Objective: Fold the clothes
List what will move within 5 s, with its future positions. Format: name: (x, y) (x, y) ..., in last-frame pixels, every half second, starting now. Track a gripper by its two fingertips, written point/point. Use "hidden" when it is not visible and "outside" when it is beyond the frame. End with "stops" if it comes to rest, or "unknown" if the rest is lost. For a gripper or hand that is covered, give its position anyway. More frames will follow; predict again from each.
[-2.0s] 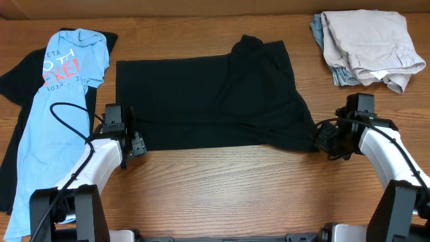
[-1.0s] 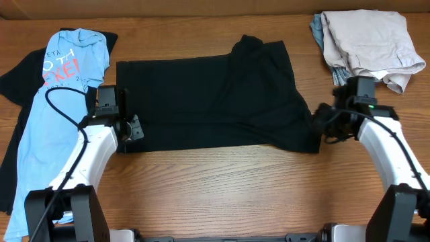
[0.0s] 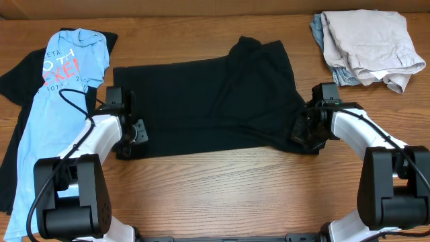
black T-shirt: (214, 103) (214, 117) stops
robot's left gripper: (135, 145)/(135, 145) (128, 164)/(128, 164) (120, 173)/(130, 171) (104, 107)/(138, 101) (98, 76)/(127, 74) (108, 80)/(133, 79) (115, 80)/(131, 80) (124, 85)/(124, 85) (124, 87)/(124, 87) stops
robot's right gripper: (295, 141)/(295, 141) (302, 160)/(302, 160) (305, 147)/(313, 152) (289, 87)/(316, 91) (269, 57)/(290, 56) (272, 61)/(291, 60) (279, 52)/(292, 51) (281, 48)/(290, 48) (274, 58)/(292, 58) (273, 55)/(284, 55) (275, 59)/(275, 59)

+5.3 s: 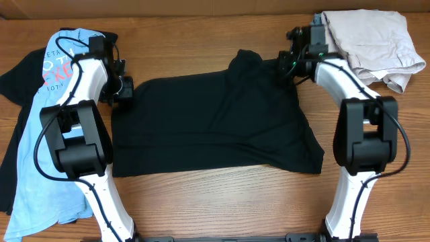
black T-shirt: (216, 120) (216, 122) (214, 126) (215, 125) (215, 125) (215, 125) (214, 124) (213, 124) (217, 129) (221, 134) (220, 133)
robot's left gripper: (124, 101)/(124, 101) (116, 95)/(116, 95) (112, 76)/(114, 76) (119, 79)/(128, 79) (125, 80)/(126, 80) (122, 84)/(132, 84) (127, 87)/(127, 86) (118, 79)/(118, 79) (117, 101)/(117, 101) (121, 114)/(121, 114) (123, 108)/(123, 108)
robot's right gripper: (278, 63)/(279, 63) (291, 69)/(291, 69) (301, 84)/(301, 84) (296, 81)/(297, 81) (297, 81)/(297, 81) (297, 80)/(297, 80) (296, 79)/(296, 79) (297, 80)/(297, 80) (301, 103)/(301, 103) (299, 120)/(307, 123) (297, 83)/(310, 85)

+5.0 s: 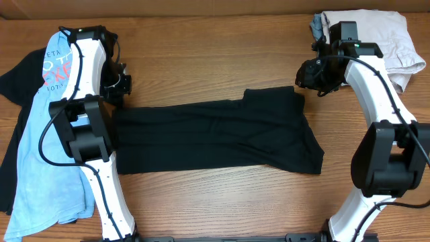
black T-shirt: (220, 133) (220, 133) (219, 132) (217, 121) (215, 104) (213, 90) (217, 92) (222, 96) (224, 97) (224, 97) (231, 103)
robot's left gripper: (123, 108)/(123, 108) (123, 104)/(123, 104) (123, 102)/(123, 102) (119, 80)/(119, 80) (113, 60)/(113, 60) (113, 60)/(113, 60) (112, 57)/(112, 57) (119, 90)/(119, 90) (118, 121)/(142, 118) (107, 89)/(138, 85) (107, 60)/(140, 57)
robot's right gripper: (297, 83)/(310, 85) (288, 86)/(298, 88) (288, 89)/(289, 90) (290, 67)/(290, 67) (293, 49)/(293, 49) (293, 45)/(293, 45) (294, 33)/(294, 33) (312, 60)/(312, 60) (303, 72)/(321, 76) (300, 87)/(320, 90) (301, 97)/(319, 102)

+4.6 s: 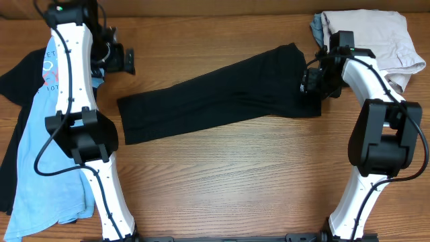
black T-shirt: (224, 97) (233, 104) (240, 110) (242, 112) (242, 112) (242, 112) (242, 112) (242, 112) (242, 112) (227, 113) (207, 113)
robot's left gripper: (103, 78)/(135, 74) (109, 60)/(142, 57) (110, 59)/(143, 57) (113, 60)/(145, 55) (103, 52)/(140, 48) (117, 97)/(150, 93) (122, 114)/(149, 111) (132, 114)/(149, 113) (138, 112)/(146, 111) (143, 113)/(143, 113) (106, 100)/(106, 100)
robot's right gripper: (300, 89)/(320, 92) (302, 102)/(320, 107) (318, 127)/(336, 137) (318, 114)/(349, 128) (323, 106)/(357, 119) (323, 103)/(357, 115) (323, 103)/(357, 115) (323, 103)/(357, 115) (323, 103)/(357, 115) (322, 102)/(355, 114) (308, 99)/(336, 107)

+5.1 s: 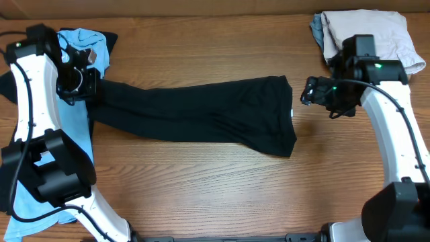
black T-shirt: (201, 113) (218, 114) (228, 113) (230, 113) (231, 114) (232, 114) (232, 114) (233, 115) stops
robot's left gripper: (103, 97)/(103, 97) (155, 91)/(155, 91) (192, 89)/(192, 89) (198, 88)/(213, 95) (195, 90)/(221, 106) (203, 100)/(219, 116) (208, 107)/(219, 121) (211, 116)/(215, 121) (209, 115)/(210, 117) (220, 127)/(221, 128) (209, 119)/(229, 140)
robot's right gripper: (303, 99)/(331, 107) (296, 100)/(324, 107) (295, 98)/(324, 105) (295, 97)/(325, 105) (295, 97)/(325, 104) (294, 97)/(323, 104) stops

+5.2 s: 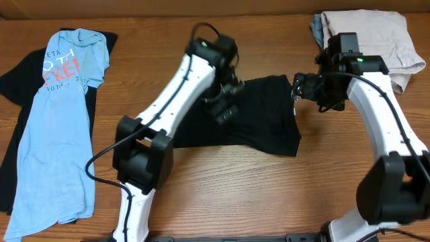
black T-shirt: (235, 116) (235, 116) (235, 116) (234, 116) (229, 116) (246, 116) (276, 111) (246, 110) (222, 111) stops
robot's left gripper: (202, 105)/(225, 125) (175, 75)/(205, 90) (159, 76)/(190, 87) (150, 76)/(182, 86) (150, 76)/(182, 86) (150, 76)/(182, 86) (139, 75)/(171, 83) (133, 72)/(166, 80) (134, 69)/(166, 77) stops
robot's right gripper: (291, 95)/(322, 102) (280, 107)/(307, 114) (278, 109)/(300, 117) (272, 110)/(289, 118) (262, 119)/(269, 122) (285, 121)/(286, 121) (317, 109)/(317, 109) (250, 96)/(251, 96) (191, 116)/(219, 110) (229, 78)/(257, 81) (233, 103)/(247, 108)

